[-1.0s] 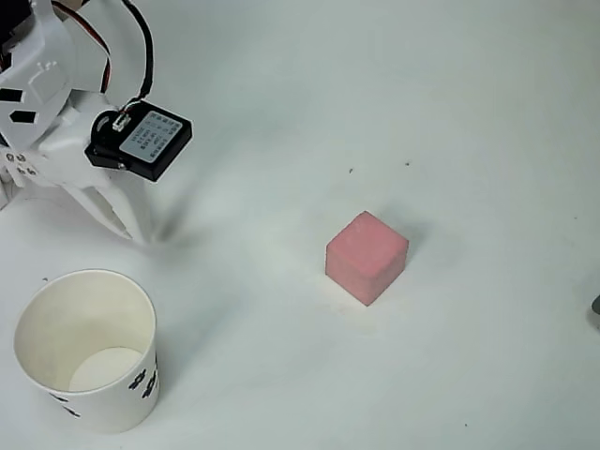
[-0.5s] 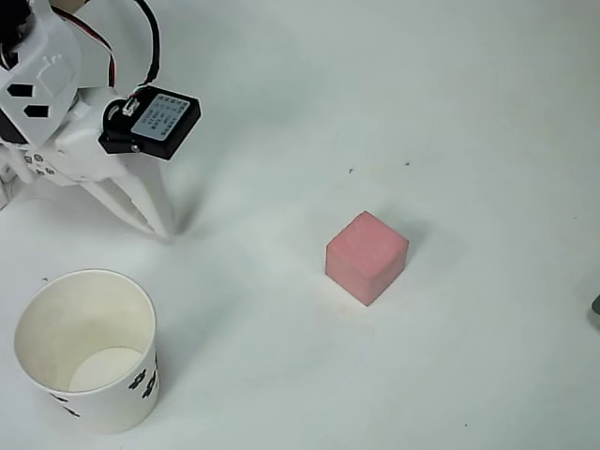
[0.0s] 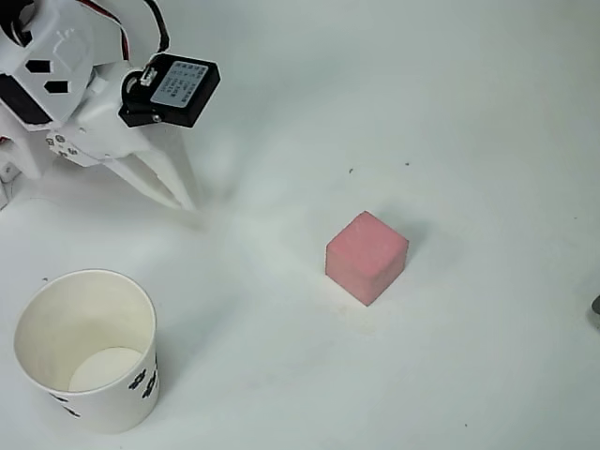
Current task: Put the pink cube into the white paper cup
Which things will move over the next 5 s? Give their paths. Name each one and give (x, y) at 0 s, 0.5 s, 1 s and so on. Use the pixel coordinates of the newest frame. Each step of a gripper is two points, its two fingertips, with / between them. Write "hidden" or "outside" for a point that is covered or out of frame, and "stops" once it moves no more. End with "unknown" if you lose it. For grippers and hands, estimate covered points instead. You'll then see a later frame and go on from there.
pink cube: (367, 258) (367, 258) (377, 254) (383, 252) (383, 252) (383, 252) (383, 253) (385, 254) (329, 248) (259, 240) (189, 232)
white robot gripper: (180, 209)/(195, 211) (259, 236)/(274, 240) (300, 216)/(335, 224) (318, 201)/(380, 217) (301, 195)/(400, 221) (329, 209)/(426, 241) (334, 218)/(421, 255) (352, 232)/(418, 263) (299, 228)/(363, 257) (228, 221)/(295, 248) (157, 214)/(228, 239)

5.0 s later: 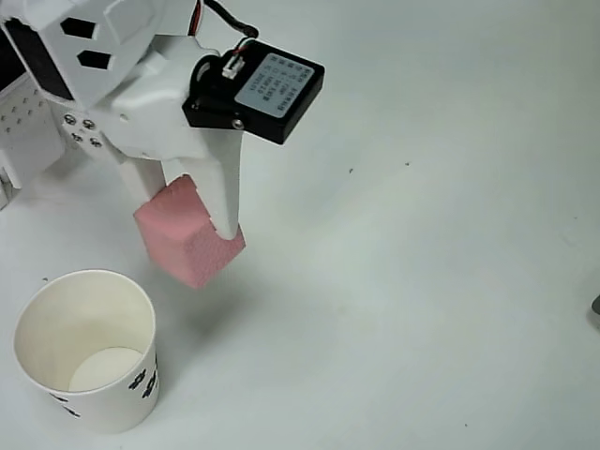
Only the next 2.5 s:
pink cube: (189, 232) (143, 252) (96, 273) (74, 305) (97, 373) (97, 373)
white robot gripper: (157, 214)/(228, 239) (111, 234)/(181, 262) (65, 253)/(135, 285) (31, 269)/(105, 304) (1, 272)/(94, 309) (3, 248)/(103, 280)

